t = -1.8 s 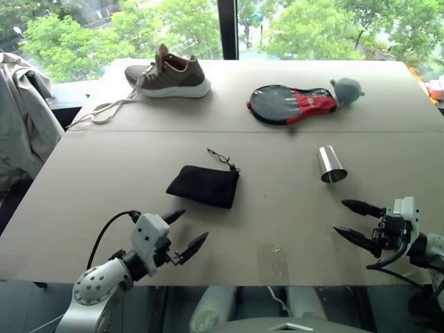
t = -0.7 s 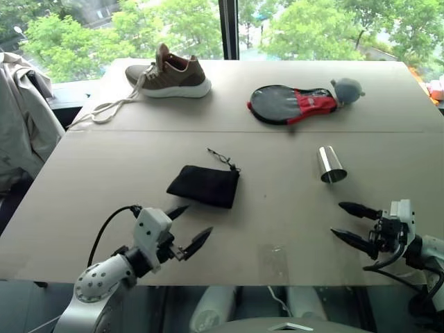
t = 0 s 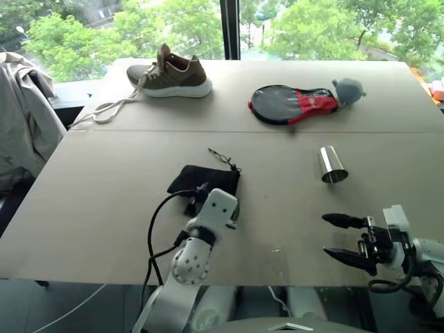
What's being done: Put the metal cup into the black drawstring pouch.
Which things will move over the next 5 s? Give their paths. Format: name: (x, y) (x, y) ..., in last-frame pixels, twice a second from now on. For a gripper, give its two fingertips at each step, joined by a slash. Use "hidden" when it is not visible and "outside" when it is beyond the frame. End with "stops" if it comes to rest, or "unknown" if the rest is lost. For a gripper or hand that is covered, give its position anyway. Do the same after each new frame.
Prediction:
black drawstring pouch: (205, 186) (191, 172) (186, 168) (194, 163) (207, 157) (229, 143) (250, 135) (246, 125) (242, 124) (246, 132) (250, 139)
metal cup: (332, 164) (332, 164) (332, 164) (332, 164) (330, 164) (306, 150) (274, 149) (260, 143) (256, 137) (253, 140) (250, 143)
left gripper: (207, 182)/(238, 198) (187, 178)/(214, 187) (192, 175)/(203, 179) (194, 170)/(199, 172) (197, 163)/(201, 165) (214, 145)/(218, 147) (233, 133)/(237, 135) (250, 137)/(254, 140) (254, 138)/(258, 141) (247, 132)/(251, 136) (240, 127)/(244, 130)
right gripper: (322, 216)/(323, 248) (318, 207)/(316, 240) (319, 202)/(313, 235) (341, 181)/(322, 204) (347, 169)/(333, 178) (321, 152)/(316, 158) (291, 147)/(287, 153) (278, 143)/(274, 148) (280, 142)/(275, 149) (286, 149)/(278, 159) (292, 156)/(281, 170)

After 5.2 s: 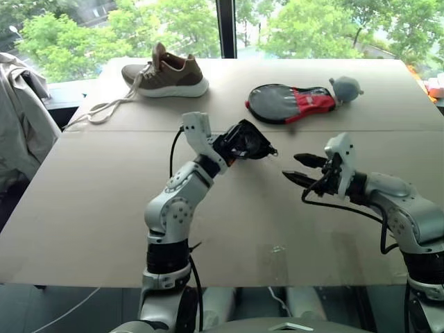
black drawstring pouch: (249, 140) (250, 122) (254, 112) (256, 112) (257, 113) (256, 112) (252, 112) (252, 112) (244, 113) (276, 114) (268, 124)
metal cup: (248, 143) (251, 126) (255, 117) (256, 117) (257, 117) (256, 116) (253, 117) (253, 117) hidden hidden hidden
left gripper: (239, 124)/(243, 128) (239, 104)/(243, 108) (242, 94)/(246, 97) (243, 94)/(247, 98) (244, 94)/(248, 98) (243, 93)/(247, 96) (240, 94)/(244, 97) (240, 94)/(244, 97) (233, 96)/(238, 99) (225, 94)/(237, 95) (236, 77)/(249, 79)
right gripper: (293, 156)/(282, 172) (284, 140)/(270, 153) (273, 131)/(258, 143) (272, 136)/(258, 148) (271, 141)/(258, 153) (280, 142)/(269, 151) (274, 144)/(271, 148) (273, 146)/(269, 150) (324, 79)/(321, 82) (301, 39)/(297, 44) (286, 34)/(281, 40)

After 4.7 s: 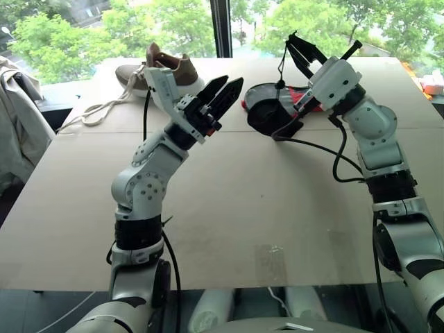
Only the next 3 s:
black drawstring pouch: (273, 119) (265, 127) (257, 136) (251, 143) (265, 139) (278, 135) (277, 142)
left gripper: (228, 76)/(243, 78) (241, 78)/(253, 80) (254, 80)/(263, 82) (264, 81)/(271, 83) (261, 106)/(271, 113) (257, 130)/(272, 143) (231, 146)/(243, 157)
right gripper: (291, 35)/(287, 40) (282, 33)/(278, 40) (273, 32)/(269, 39) (265, 31)/(262, 39) outside outside (309, 1)/(300, 17)

